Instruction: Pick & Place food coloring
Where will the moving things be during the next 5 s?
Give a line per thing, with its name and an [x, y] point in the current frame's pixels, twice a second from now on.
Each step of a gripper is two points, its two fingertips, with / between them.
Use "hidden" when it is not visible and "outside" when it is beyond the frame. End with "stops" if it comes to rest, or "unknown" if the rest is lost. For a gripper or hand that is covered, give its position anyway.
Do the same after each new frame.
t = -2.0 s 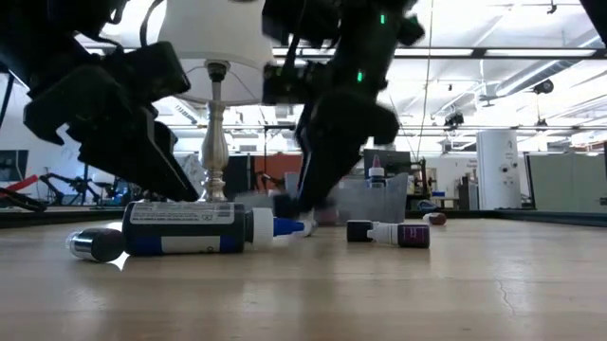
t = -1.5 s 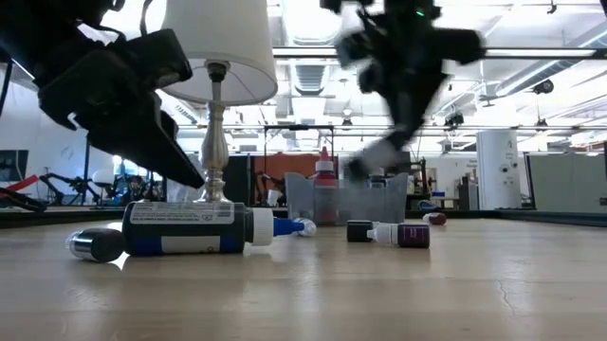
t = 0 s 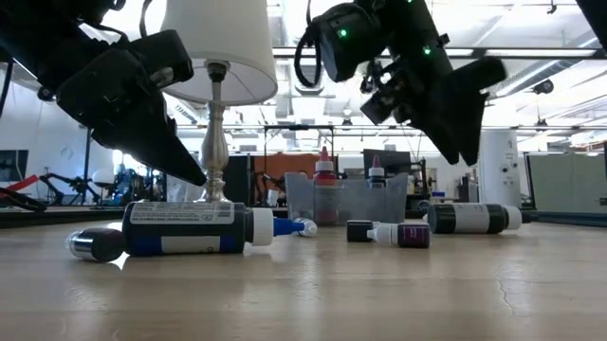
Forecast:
large black food coloring bottle: [477, 219] [481, 219] [483, 220] [484, 220] [484, 220] [484, 220] [484, 220] [484, 220] [483, 220] [468, 190] [481, 180]
robot's right gripper: [474, 164]/[457, 163] [476, 157]/[517, 157] [507, 173]/[516, 178] [541, 211]/[518, 207] [541, 241]/[519, 234] [543, 235]/[532, 232] [548, 211]/[539, 210] [545, 233]/[512, 226] [531, 240]/[513, 236] [511, 210]/[500, 206] [544, 169]/[526, 167]

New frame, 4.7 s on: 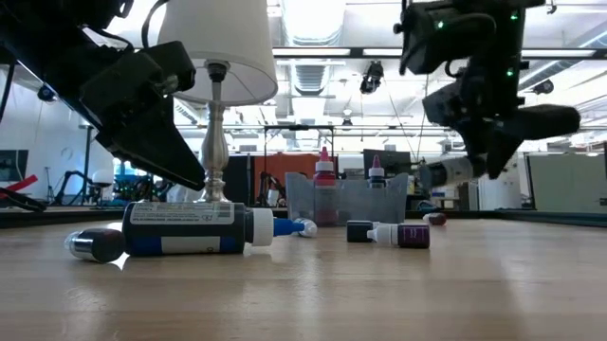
large black food coloring bottle: [458, 170] [495, 187] [510, 205] [498, 216] [503, 217] [505, 217] [504, 217] [501, 216] [462, 170] [400, 129] [386, 146]
robot's left gripper: [202, 184]/[205, 179] [203, 184]/[207, 179] [204, 184]/[207, 179] [201, 187]/[204, 182] [203, 190]/[206, 185] [205, 190]/[208, 185] [200, 196]/[203, 192] [197, 199]/[199, 195] [198, 199]/[200, 194] [202, 195]/[205, 191] [204, 192]/[208, 188]
robot's right gripper: [491, 179]/[480, 174] [550, 179]/[531, 177] [532, 178]/[511, 175] [539, 183]/[517, 178] [516, 153]/[549, 158] [510, 202]/[539, 208] [521, 220]/[551, 223] [518, 227]/[542, 231] [462, 176]/[475, 179] [386, 98]/[396, 98] [367, 128]/[379, 128]

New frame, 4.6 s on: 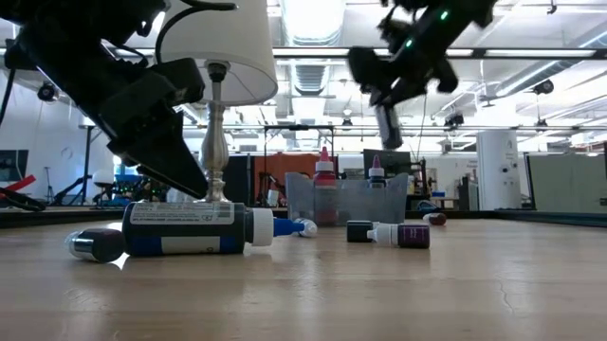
large black food coloring bottle: [387, 121] [386, 152] [384, 182] [383, 189] stops
robot's left gripper: [203, 193]/[207, 190] [204, 192]/[209, 188] [204, 193]/[207, 189] [202, 195]/[205, 191] [199, 190]/[194, 180] [149, 175]/[124, 158] [148, 207]/[140, 195] [139, 249]/[130, 245] [146, 253]/[142, 250] [157, 251]/[156, 248] [168, 249]/[169, 247]
robot's right gripper: [373, 104]/[383, 105] [365, 134]/[376, 134] [372, 151]/[387, 152] [372, 130]/[390, 131] [401, 122]/[408, 133] [363, 182]/[356, 182] [287, 231]/[276, 216] [284, 201]/[277, 190] [262, 202]/[257, 194] [251, 233]/[248, 222] [256, 243]/[256, 232]

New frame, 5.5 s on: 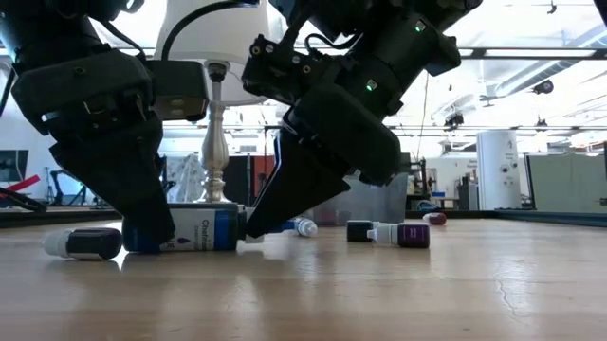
large blue food coloring bottle: [201, 227] [266, 216] [408, 158] [517, 176] [555, 183] [561, 187] stops
robot's left gripper: [169, 249]/[170, 248] [175, 230]/[174, 229] [211, 185]/[214, 185] [219, 185]/[222, 186] [221, 186]/[224, 187] [224, 184]/[228, 185] [224, 184]/[227, 186] [226, 185]/[228, 186] [222, 191]/[224, 190] stops
robot's right gripper: [248, 235]/[250, 227] [299, 218]/[294, 210] [441, 138]/[429, 135] [544, 142]/[534, 145] [579, 145]/[572, 149] [565, 148]/[560, 150] [520, 139]/[517, 139] [561, 97]/[582, 101] [564, 142]/[587, 143] [542, 149]/[568, 149] [544, 159]/[569, 158]

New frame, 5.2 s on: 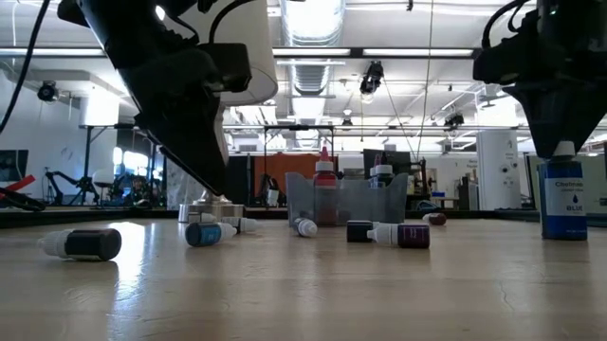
large blue food coloring bottle: [562, 187] [484, 131] [392, 126] [372, 173] [371, 187] [372, 189] [372, 189] [370, 189] [364, 189] stops
small dark red dropper bottle: [434, 219] [434, 219] [434, 219] [434, 219] [434, 219] [434, 219] [434, 219] [434, 219] [434, 219] [435, 219] [430, 202]
robot's left gripper: [223, 193]/[227, 191] [224, 192]/[229, 191] [222, 193]/[229, 190] [218, 192]/[226, 189] [209, 196]/[216, 195] [209, 196]/[215, 196] [203, 200]/[209, 199] [204, 202]/[211, 200] stops
robot's right gripper: [545, 159]/[565, 158] [499, 119]/[509, 121] [388, 103]/[394, 104] [364, 149]/[370, 149] [365, 150]/[373, 149] [456, 144]/[467, 144] [435, 197]/[448, 197] [396, 187]/[410, 192] [448, 204]/[462, 206] [431, 226]/[449, 226] [435, 226]/[440, 226]

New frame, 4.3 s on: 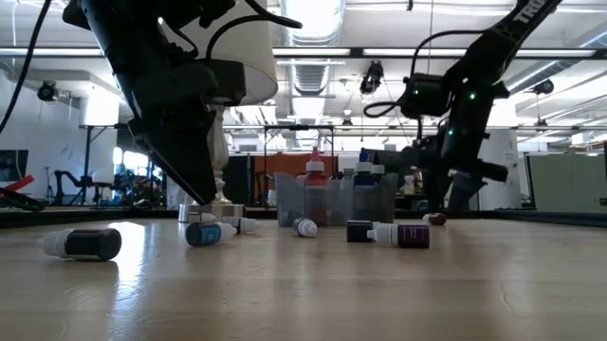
small dark red dropper bottle: [434, 219] [435, 219] [421, 176] [377, 112] hidden hidden hidden hidden hidden hidden hidden
small dark bottle with white cap: [237, 224] [237, 224] [237, 224] [237, 224] [237, 224] [238, 224] [239, 223] [282, 116] [303, 143] hidden hidden
robot's left gripper: [208, 203]/[214, 201] [207, 203]/[213, 202] [207, 203]/[214, 202] [197, 207]/[201, 207] [212, 148]/[219, 141] [242, 194]/[238, 195] [240, 234]/[238, 237] [289, 118]/[290, 117] [305, 141]/[309, 141] [301, 93]/[307, 90] [269, 57]/[273, 51]
robot's right gripper: [432, 214]/[448, 215] [431, 227]/[443, 226] [419, 185]/[424, 187] [345, 125]/[351, 133] [357, 98]/[373, 110] [413, 96]/[431, 107] [425, 110]/[443, 120] [424, 105]/[442, 115] [417, 100]/[435, 113] [412, 131]/[426, 147] [446, 209]/[440, 211]

